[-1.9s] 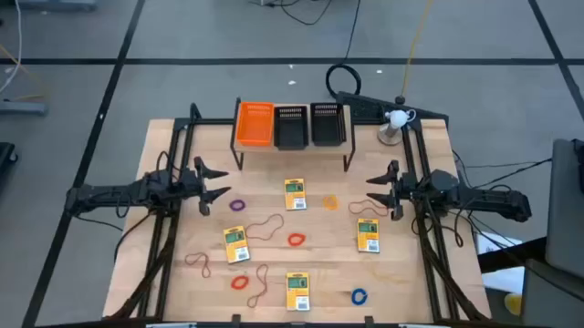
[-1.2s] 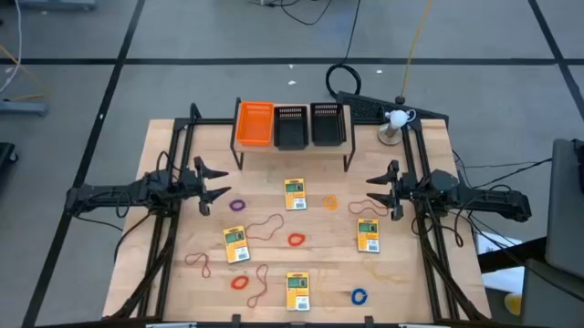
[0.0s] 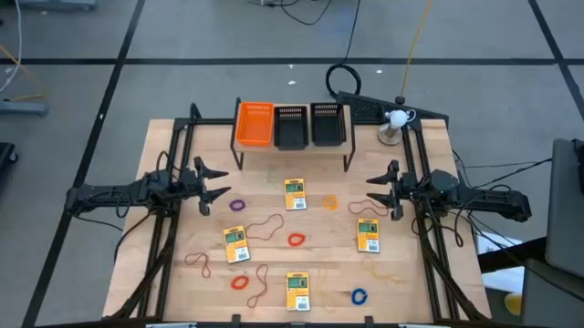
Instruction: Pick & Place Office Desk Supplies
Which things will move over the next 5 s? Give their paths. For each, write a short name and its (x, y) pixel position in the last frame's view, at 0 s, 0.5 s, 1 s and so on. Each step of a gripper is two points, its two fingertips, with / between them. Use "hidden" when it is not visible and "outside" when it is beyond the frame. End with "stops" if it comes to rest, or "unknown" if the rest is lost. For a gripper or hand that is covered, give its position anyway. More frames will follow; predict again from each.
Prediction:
robot's left gripper: (229, 175)/(231, 188) (229, 175)/(231, 188) (229, 174)/(231, 187) (228, 171)/(229, 184) (227, 168)/(228, 180) (232, 181)/(232, 191) (235, 183)/(235, 185) (248, 181)/(249, 189) (269, 180)/(272, 190) (292, 179)/(296, 189) (285, 177)/(291, 185)
robot's right gripper: (366, 195)/(365, 184) (366, 195)/(365, 184) (367, 192)/(366, 181) (371, 185)/(370, 175) (375, 183)/(373, 172) (372, 178)/(373, 167) (365, 178)/(367, 168) (358, 183)/(360, 173) (356, 185)/(358, 175) stops

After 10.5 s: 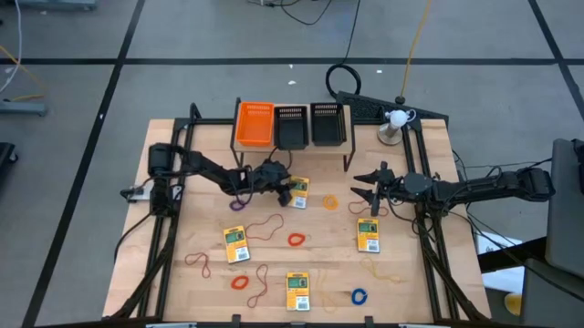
yellow retail package: (298, 192) (303, 197) (307, 197) (289, 163) (272, 128) (257, 110) (255, 117) (254, 123) stops
robot's left gripper: (289, 178)/(294, 186) (296, 184)/(298, 189) (305, 191)/(305, 191) (291, 167)/(291, 167) (266, 117)/(266, 117) (254, 98)/(254, 98) (254, 105)/(254, 105) (255, 114)/(255, 116) (255, 101)/(260, 111) (266, 125)/(270, 138) (245, 187)/(247, 200)
robot's right gripper: (353, 189)/(356, 180) (353, 189)/(356, 180) (353, 186)/(355, 176) (354, 181)/(356, 171) (359, 173)/(362, 161) (359, 166)/(363, 156) (358, 166)/(362, 156) (358, 166)/(362, 156) (358, 166)/(362, 156) (358, 166)/(362, 156) (357, 172)/(359, 162)

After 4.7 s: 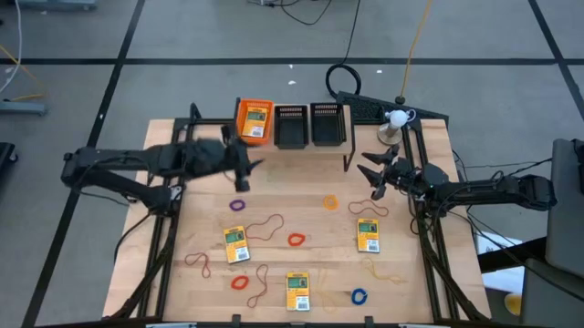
yellow retail package: (236, 244) (236, 244) (236, 244) (236, 244) (237, 244) (238, 244) (239, 240) (246, 219) (253, 180) (247, 135) (248, 111)
robot's left gripper: (261, 147)/(264, 160) (232, 198)/(234, 210) (231, 214)/(233, 225) (233, 220)/(234, 231) (230, 226)/(232, 236) (233, 231)/(234, 232) (241, 229)/(241, 229) (249, 215)/(249, 215) (253, 169)/(253, 169) (245, 116)/(245, 116) (247, 93)/(247, 93)
robot's right gripper: (358, 168)/(361, 158) (356, 173)/(358, 163) (352, 186)/(354, 176) stops

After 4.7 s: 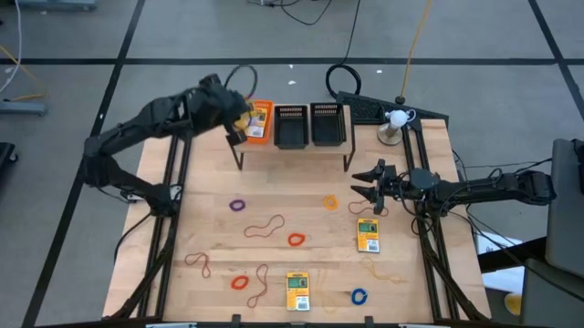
yellow retail package: (245, 117) (250, 108) (253, 108) (255, 108) (255, 115) (254, 122) stops
robot's left gripper: (243, 102)/(243, 102) (251, 92)/(251, 92) (253, 92)/(253, 92) (253, 92)/(253, 92) (255, 99)/(256, 103) (259, 105)/(261, 115) (281, 185)/(279, 192) (289, 229)/(287, 236) (293, 255)/(291, 262) (293, 266)/(291, 273) (292, 272)/(291, 278)

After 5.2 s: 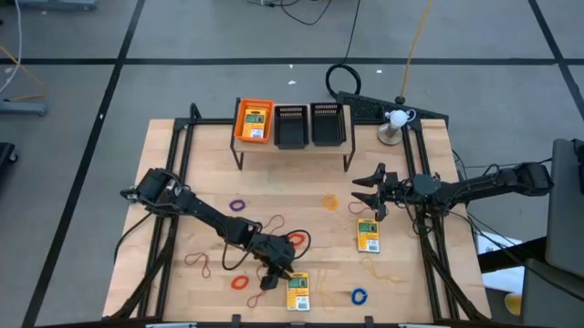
yellow retail package: (297, 291) (297, 291) (297, 291) (302, 289) (306, 288) (287, 227) (270, 171) (259, 139) (253, 119) stops
robot's left gripper: (292, 273)/(291, 279) (292, 271)/(291, 277) (294, 274)/(293, 280) (293, 275)/(292, 278) (302, 271)/(302, 271) (295, 235)/(295, 235) (258, 163)/(258, 163) (246, 115)/(246, 115) (253, 110)/(253, 110) (252, 107)/(252, 107) (252, 112)/(252, 112)

